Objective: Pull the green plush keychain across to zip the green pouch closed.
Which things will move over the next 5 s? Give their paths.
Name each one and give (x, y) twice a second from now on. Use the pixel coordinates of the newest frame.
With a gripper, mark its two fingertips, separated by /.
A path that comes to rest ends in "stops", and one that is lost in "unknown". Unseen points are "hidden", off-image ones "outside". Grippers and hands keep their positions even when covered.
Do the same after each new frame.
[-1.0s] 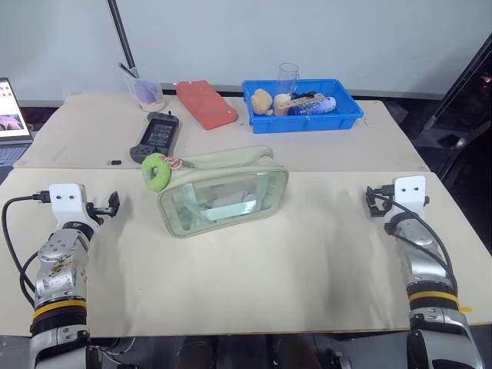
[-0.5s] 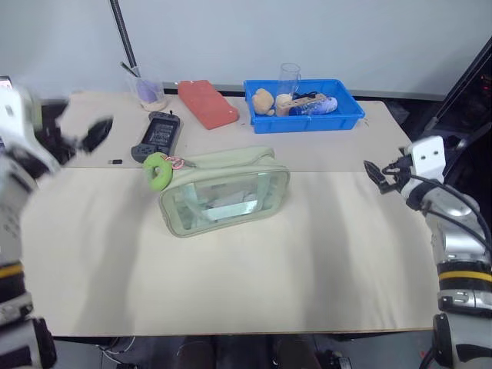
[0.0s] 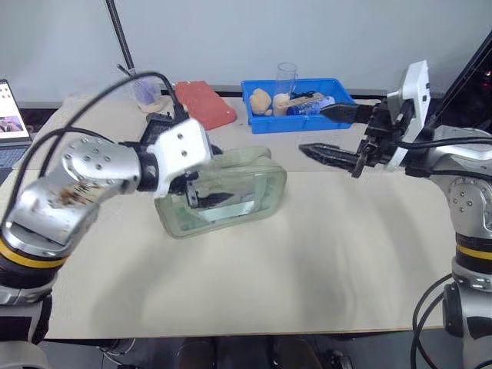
green pouch with clear window: (223, 191) (229, 191) (243, 193) (241, 191) (241, 191) (237, 195) stops
green plush ring keychain: hidden hidden (182, 160) hidden hidden (177, 161) (176, 165) (182, 142) (199, 145) (207, 156) (210, 165)
left gripper: (234, 194)/(223, 151) (231, 178)/(229, 172) (244, 190)/(245, 185) (258, 193)/(261, 139) (261, 212)/(264, 159) (172, 141)/(146, 121) (175, 164)/(163, 152) (181, 138)/(177, 132) (194, 150)/(189, 138) (194, 181)/(184, 156) (194, 189)/(184, 171)
right gripper: (298, 147)/(319, 111) (296, 158)/(315, 119) (307, 183)/(321, 145) (301, 203)/(314, 167) (291, 189)/(297, 183) (289, 191)/(296, 184) stops

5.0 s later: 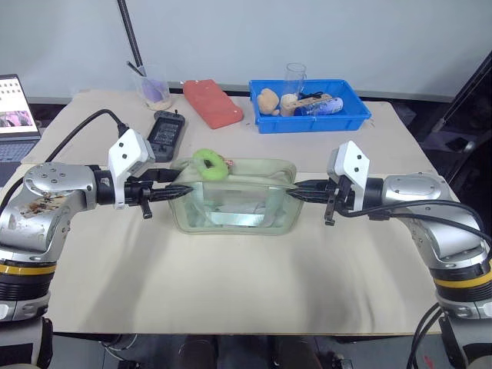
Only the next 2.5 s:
green plush ring keychain: (210, 165) (211, 166) (214, 167) (266, 150) (305, 169) (312, 203)
right gripper: (285, 191)/(293, 184) (256, 179)/(267, 139) (210, 184)/(214, 161) (263, 154)/(269, 143) (302, 170)/(308, 163) (305, 206)/(309, 199)

